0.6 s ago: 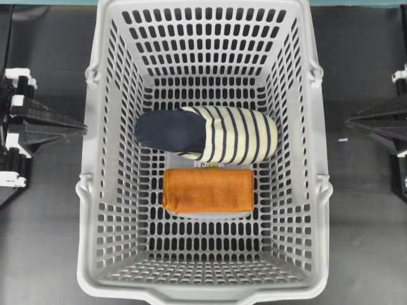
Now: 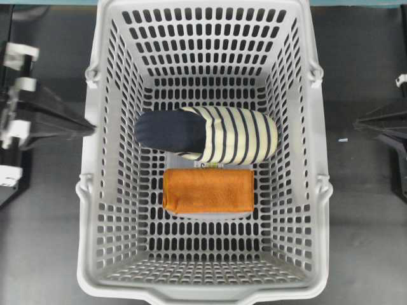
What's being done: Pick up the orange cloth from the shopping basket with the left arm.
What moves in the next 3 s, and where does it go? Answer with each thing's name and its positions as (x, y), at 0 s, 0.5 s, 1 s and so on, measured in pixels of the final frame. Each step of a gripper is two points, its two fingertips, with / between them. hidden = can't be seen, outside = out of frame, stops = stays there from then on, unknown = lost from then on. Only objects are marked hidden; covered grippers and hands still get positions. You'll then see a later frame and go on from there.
left gripper: (96, 131)/(96, 127) (131, 156)/(131, 137) (166, 181)/(166, 146) (200, 206)/(200, 156) (197, 212)/(198, 164) (193, 197)/(193, 186) (190, 190)/(191, 179)

